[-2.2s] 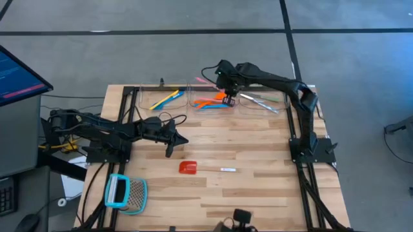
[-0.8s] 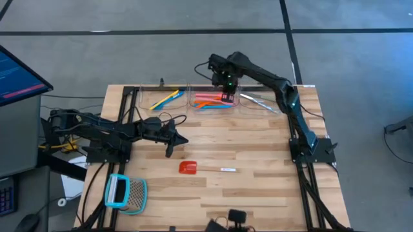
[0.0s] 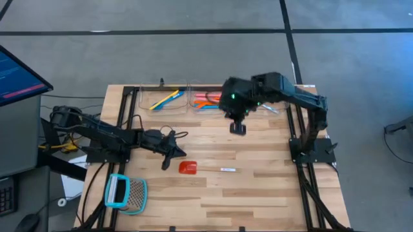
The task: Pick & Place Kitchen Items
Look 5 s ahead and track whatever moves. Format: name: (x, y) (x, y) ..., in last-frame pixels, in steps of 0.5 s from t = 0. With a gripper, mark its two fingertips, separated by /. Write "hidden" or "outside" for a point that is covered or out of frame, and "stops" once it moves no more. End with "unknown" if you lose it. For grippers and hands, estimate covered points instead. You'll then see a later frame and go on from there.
red spatula with wooden handle: (206, 169) (206, 169) (206, 169) (206, 169) (206, 169) (206, 169) (206, 169) (197, 162) (187, 161) stops
robot's left gripper: (186, 155)/(186, 155) (185, 160)/(185, 160) (184, 165)/(184, 165) (183, 164)/(183, 164) (180, 165)/(180, 165) (189, 164)/(189, 164) (190, 156)/(190, 156) (190, 156)/(190, 156) (190, 156)/(190, 156) (190, 156)/(190, 156) (185, 164)/(185, 165)
robot's right gripper: (226, 116)/(226, 116) (229, 140)/(229, 140) (228, 151)/(228, 151) (228, 155)/(228, 155) (225, 157)/(225, 157) (218, 162)/(218, 162) (207, 176)/(207, 176) (204, 164)/(204, 164) (206, 164)/(206, 164) (204, 169)/(204, 169) (198, 176)/(198, 176)

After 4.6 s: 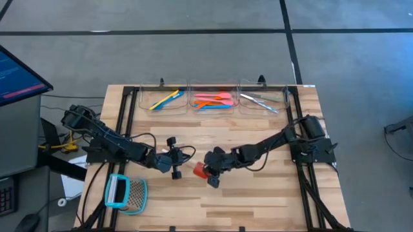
red spatula with wooden handle: (187, 161) (187, 162) (187, 163) (187, 162) (188, 161) (193, 160) (198, 159) (203, 160) (204, 164) stops
robot's left gripper: (190, 156)/(190, 156) (183, 164)/(183, 164) (178, 159)/(178, 159) (180, 161)/(180, 161) (175, 159)/(175, 159) (187, 151)/(187, 151) (196, 153)/(196, 153) (201, 158)/(201, 158) (205, 158)/(205, 158) (194, 162)/(194, 162) (185, 172)/(186, 172)
robot's right gripper: (203, 171)/(203, 171) (198, 176)/(198, 176) (199, 179)/(199, 179) (201, 174)/(201, 174) (204, 168)/(204, 168) (204, 171)/(204, 171) (204, 171)/(204, 171) (204, 172)/(204, 172) (205, 175)/(205, 175) (199, 173)/(199, 173) (200, 163)/(200, 163)

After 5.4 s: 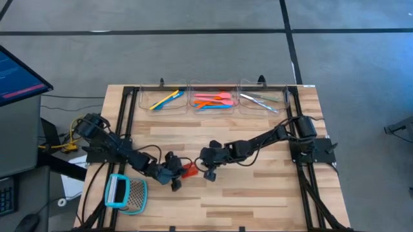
red spatula with wooden handle: (206, 164) (206, 164) (206, 164) (206, 164) (207, 163) (207, 162) (209, 159) (218, 149) (227, 147) (229, 148) (231, 148)
robot's left gripper: (187, 170)/(187, 170) (196, 168)/(196, 168) (189, 165)/(189, 165) (190, 166)/(190, 166) (194, 165)/(194, 165) (176, 174)/(176, 174) (185, 176)/(185, 176) (194, 161)/(194, 161) (202, 149)/(202, 149) (203, 145)/(203, 145) (204, 146)/(204, 146)
robot's right gripper: (201, 164)/(201, 164) (204, 165)/(204, 165) (196, 175)/(196, 175) (198, 169)/(198, 169) (202, 166)/(202, 166) (202, 166)/(202, 166) (204, 168)/(204, 168) (206, 169)/(206, 169) (210, 171)/(210, 171) (226, 162)/(226, 162) (217, 155)/(217, 155)

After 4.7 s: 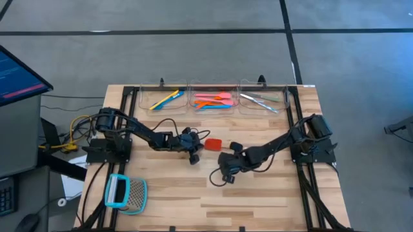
robot's left gripper: (204, 145)/(204, 145) (204, 146)/(204, 146) (204, 146)/(204, 146) (204, 146)/(204, 146) (208, 139)/(208, 139) (208, 140)/(208, 140) (211, 142)/(211, 142) stops
robot's right gripper: (224, 163)/(224, 163) (214, 156)/(214, 155) (208, 159)/(209, 151) (207, 156)/(208, 148) (214, 158)/(215, 152) (214, 160)/(215, 154) (214, 160)/(215, 154) (213, 157)/(214, 150) (216, 152)/(217, 145) (215, 147)/(216, 142) (216, 147)/(216, 146)

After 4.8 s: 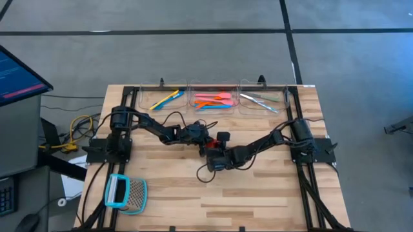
red spatula with wooden handle: (231, 146) (235, 148) (233, 145) (226, 119) (214, 89) (211, 87) (212, 88) (214, 92) (213, 94) stops
robot's left gripper: (211, 143)/(211, 143) (211, 134)/(211, 134) (191, 131)/(191, 131) (187, 132)/(187, 132) stops
robot's right gripper: (216, 145)/(216, 144) (219, 148)/(219, 147) (218, 145)/(218, 144) (205, 112)/(205, 111) (194, 79)/(194, 78) (189, 72)/(189, 71) (196, 78)/(196, 78) (199, 82)/(199, 81) (194, 81)/(197, 74) (209, 76)/(212, 70) (212, 94)/(212, 94)

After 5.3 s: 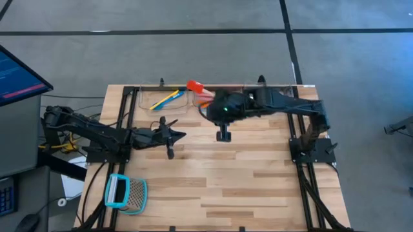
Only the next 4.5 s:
robot's left gripper: (187, 134)/(187, 134) (179, 137)/(179, 137) (168, 130)/(168, 130) (156, 124)/(156, 124) (150, 123)/(150, 123) (151, 125)/(151, 126) (161, 134)/(161, 134) stops
robot's right gripper: (209, 118)/(209, 118) (220, 130)/(220, 130) (247, 128)/(247, 128) (267, 127)/(267, 127) (278, 125)/(278, 125) (275, 127)/(275, 127) (261, 136)/(261, 136) (262, 149)/(262, 149) stops

